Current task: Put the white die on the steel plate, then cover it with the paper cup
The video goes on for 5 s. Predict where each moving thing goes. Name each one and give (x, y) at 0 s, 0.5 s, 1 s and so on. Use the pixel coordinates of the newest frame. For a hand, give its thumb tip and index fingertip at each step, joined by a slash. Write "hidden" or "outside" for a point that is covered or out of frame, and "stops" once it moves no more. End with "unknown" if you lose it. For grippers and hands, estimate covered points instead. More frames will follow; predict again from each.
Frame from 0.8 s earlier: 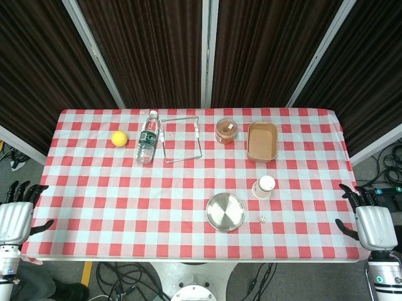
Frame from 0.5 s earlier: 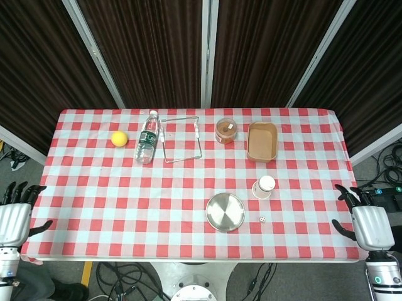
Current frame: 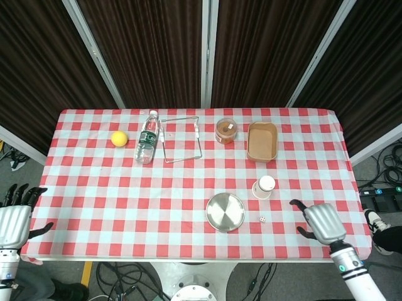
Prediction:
white die: (263, 219) (263, 219) (262, 218) (255, 216) (237, 214) (222, 214) (220, 214) (220, 214) (220, 214) hidden hidden
white paper cup: (263, 187) (263, 187) (263, 187) (263, 187) (263, 187) (263, 187) (263, 187) (262, 187) (244, 197) (228, 207) (225, 210)
left hand: (53, 223)/(46, 189) (53, 226)/(46, 191) (52, 227)/(46, 193) (52, 228)/(45, 193) (50, 228)/(43, 195) (50, 228)/(43, 195) (52, 227)/(46, 193) (52, 228)/(46, 194) (51, 229)/(44, 195) (50, 230)/(43, 196) (49, 232)/(42, 198)
right hand: (298, 228)/(290, 203) (279, 224)/(272, 208) (264, 222)/(259, 212) (256, 220)/(251, 212) (238, 218)/(233, 211) (234, 212)/(220, 188) (259, 202)/(252, 169) (267, 195)/(265, 170) (249, 203)/(242, 185) (233, 214)/(224, 196) (228, 217)/(218, 201)

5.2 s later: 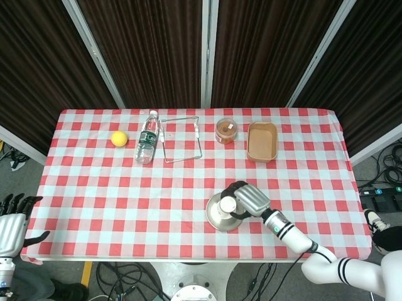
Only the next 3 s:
white paper cup: (227, 207) (227, 206) (224, 208) (225, 208) (225, 206) (236, 190) (249, 184)
right hand: (231, 213)/(221, 198) (231, 212)/(221, 196) (229, 214)/(219, 198) (229, 214)/(219, 198) (229, 213)/(219, 197) (241, 197)/(233, 178) (253, 191)/(245, 166)

